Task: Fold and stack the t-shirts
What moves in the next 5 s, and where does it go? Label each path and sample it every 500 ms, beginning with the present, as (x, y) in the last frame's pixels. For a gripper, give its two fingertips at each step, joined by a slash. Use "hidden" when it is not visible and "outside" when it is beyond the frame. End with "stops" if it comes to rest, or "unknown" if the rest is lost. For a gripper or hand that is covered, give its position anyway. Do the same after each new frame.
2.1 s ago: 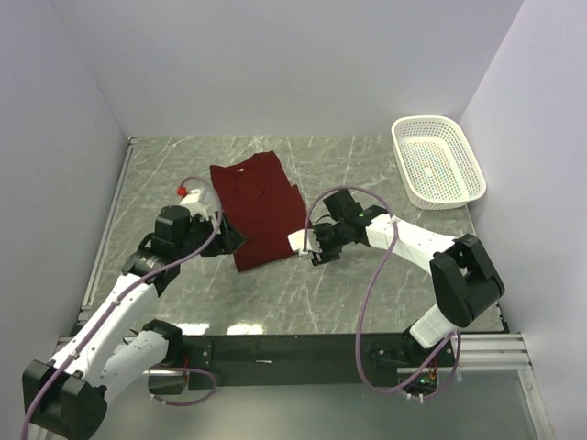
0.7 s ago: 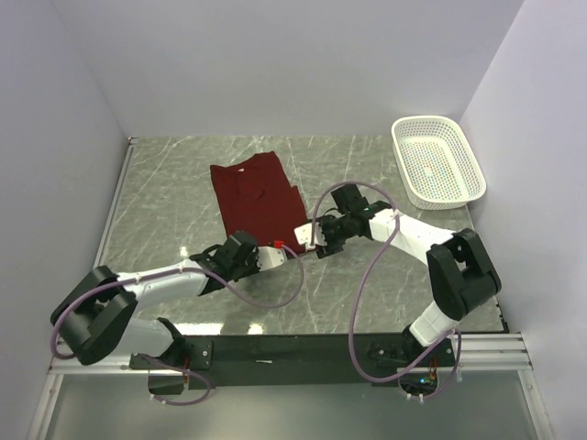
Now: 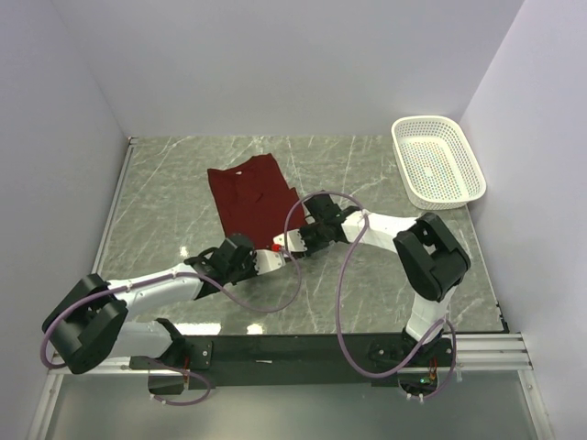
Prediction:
dark red t-shirt: (257, 213) (262, 219) (284, 240) (287, 236) (286, 225) (284, 212) (283, 204) (286, 197) (289, 193) stops
robot's left gripper: (246, 263)/(246, 264) (250, 260)/(250, 260) (270, 300)/(270, 301) (258, 264)/(258, 264) (255, 219)/(255, 220) (253, 193)/(253, 193) (257, 181)/(257, 181) (268, 167)/(268, 168) (279, 157)/(280, 157) (281, 158)/(282, 159) (268, 126)/(288, 146)
robot's right gripper: (306, 247)/(303, 240) (310, 243)/(310, 243) (334, 277)/(334, 277) (320, 246)/(320, 246) (306, 210)/(306, 210) (302, 189)/(302, 189) (306, 184)/(306, 184) (316, 191)/(316, 191) (327, 182)/(327, 182) (327, 181)/(327, 181) (327, 169)/(342, 163)

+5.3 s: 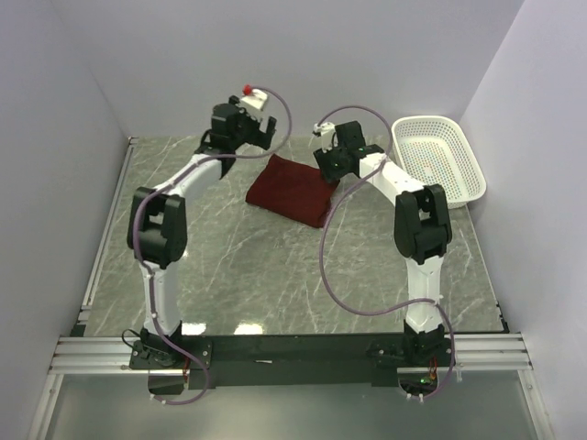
robot's left gripper: (251, 117)/(276, 131) (272, 168)/(285, 171) (271, 190)/(283, 192) (265, 188)/(282, 190) (252, 159)/(268, 159) (283, 172)/(288, 169) (281, 170)/(284, 166) (277, 160)/(281, 155) (252, 152)/(267, 144) (258, 191)/(277, 186) (264, 191)/(282, 188)
robot's right gripper: (322, 178)/(330, 173) (315, 180)/(315, 180) (331, 179)/(331, 179) (346, 179)/(346, 179) (335, 176)/(339, 174) (303, 207)/(304, 207) (304, 214)/(304, 215) (312, 222)/(312, 222) (326, 206)/(332, 203) (346, 226)/(355, 217) (350, 224)/(359, 215)

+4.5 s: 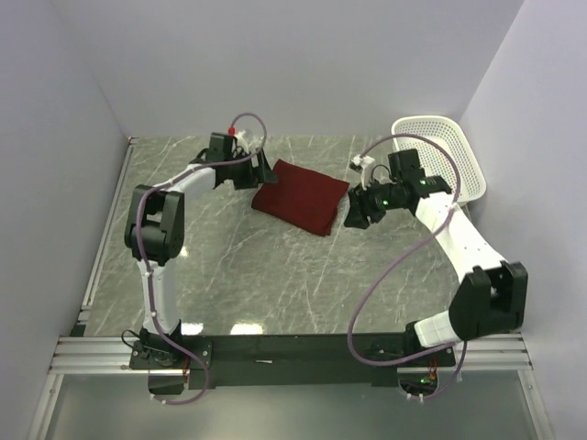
dark red t-shirt: (300, 196) (300, 196) (299, 196) (298, 197) (285, 195) (218, 185) (174, 179) (169, 176) stops
robot's left gripper: (257, 185)/(276, 180) (260, 188)/(280, 185) (263, 193)/(282, 191) (260, 196)/(278, 196) (266, 198)/(268, 198) (192, 195)/(194, 194) (134, 178)/(147, 173) (119, 162)/(145, 152) (140, 161)/(170, 154) (166, 199)/(197, 201) (168, 213)/(199, 213)
robot's right gripper: (345, 223)/(354, 215) (350, 224)/(358, 215) (352, 224)/(361, 216) (354, 223)/(362, 215) (354, 223)/(363, 215) (354, 224)/(362, 216) (354, 226)/(362, 218) (355, 225)/(363, 217) (380, 207)/(404, 195) (406, 201)/(439, 205) (416, 204)/(448, 211)

